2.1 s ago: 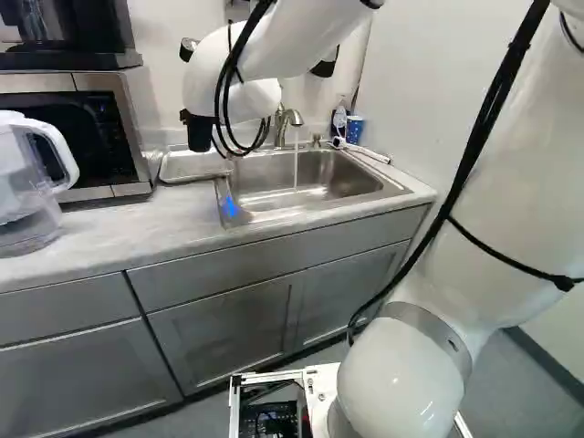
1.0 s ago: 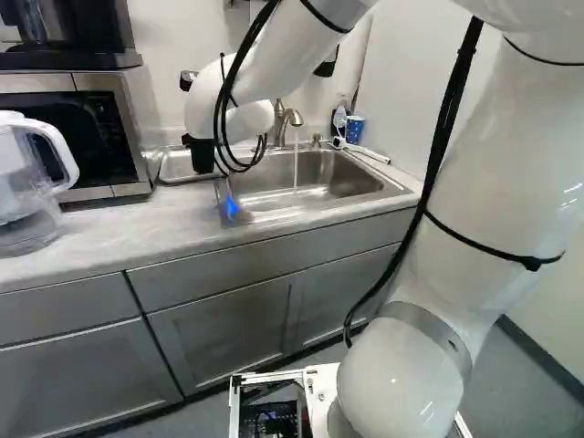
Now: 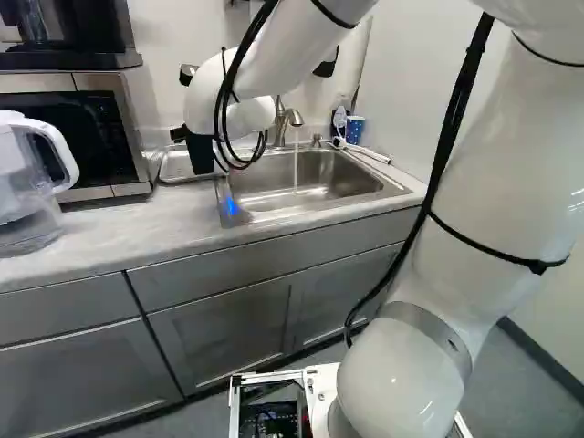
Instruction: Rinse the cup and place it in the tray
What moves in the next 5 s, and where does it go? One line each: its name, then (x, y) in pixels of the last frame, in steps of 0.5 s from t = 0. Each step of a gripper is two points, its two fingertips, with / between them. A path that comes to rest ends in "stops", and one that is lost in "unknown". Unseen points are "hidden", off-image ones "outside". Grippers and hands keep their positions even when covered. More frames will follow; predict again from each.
black robot gripper: (172, 135)/(226, 130) (169, 122)/(226, 118) (167, 109)/(225, 105) (170, 94)/(229, 90) (184, 91)/(243, 87) (199, 88)/(258, 85) (215, 87)/(273, 83) (229, 84)/(286, 81) (235, 74)/(290, 72) (239, 73)/(291, 71) (241, 73)/(291, 72)

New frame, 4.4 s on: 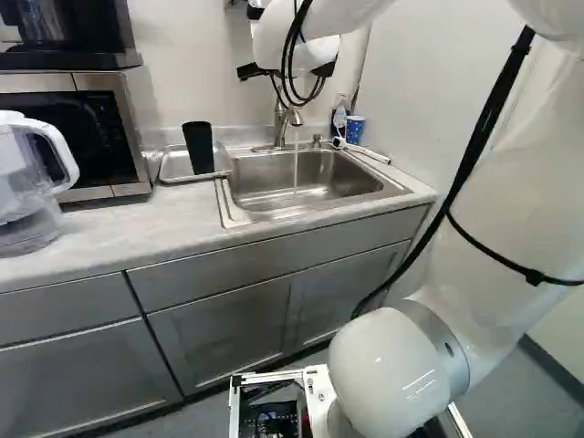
black robot gripper: (239, 73)/(291, 71) (241, 73)/(291, 72) (242, 73)/(291, 72) (243, 73)/(291, 72) (243, 74)/(290, 73) (244, 74)/(289, 73) (244, 76)/(289, 75) (243, 78)/(289, 77) (243, 81)/(289, 79) stops

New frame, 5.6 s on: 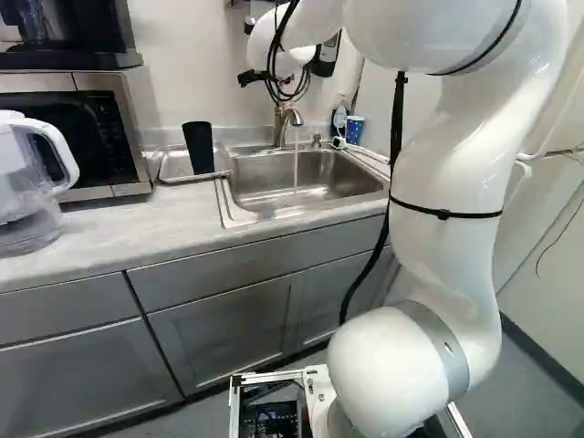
black robot gripper: (241, 83)/(287, 81) (239, 82)/(286, 80) (241, 83)/(288, 81) (241, 84)/(289, 82) (241, 85)/(289, 84) (240, 87)/(288, 85) (236, 87)/(287, 85) (234, 93)/(287, 90) (237, 108)/(289, 103) (244, 121)/(294, 116) (253, 130)/(301, 126)

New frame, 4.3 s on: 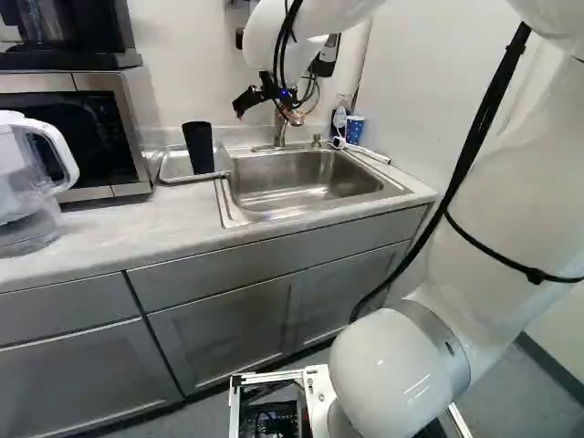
black cup: (199, 148) (199, 148) (199, 148) (199, 148) (199, 148) (199, 148) (200, 147) (201, 143) (200, 139) (196, 135) (192, 130)
metal faucet handle: (281, 102) (281, 102) (281, 102) (281, 102) (281, 102) (281, 102) (281, 102) (280, 101) (277, 99) (271, 97) (266, 96)
black robot gripper: (240, 118)/(291, 112) (249, 127)/(298, 122) (259, 135)/(305, 132) (268, 144)/(312, 142) (279, 146)/(323, 141) stops

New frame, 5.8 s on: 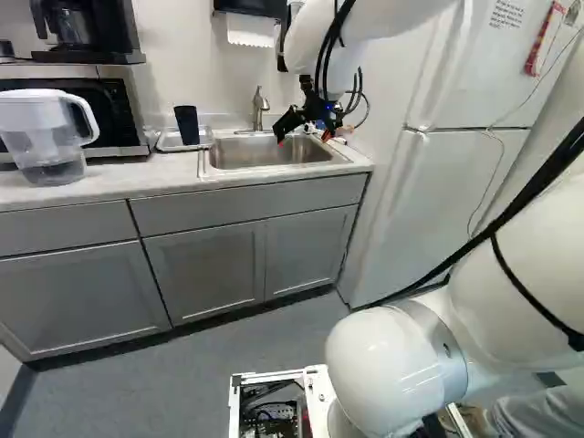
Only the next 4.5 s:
black robot gripper: (279, 146)/(323, 141) (279, 146)/(323, 141) (279, 149)/(324, 143) (279, 151)/(325, 146) (279, 155)/(327, 150) (281, 164)/(331, 159) (282, 174)/(336, 170) (287, 187)/(343, 183) (291, 195)/(349, 192) (294, 201)/(354, 198)

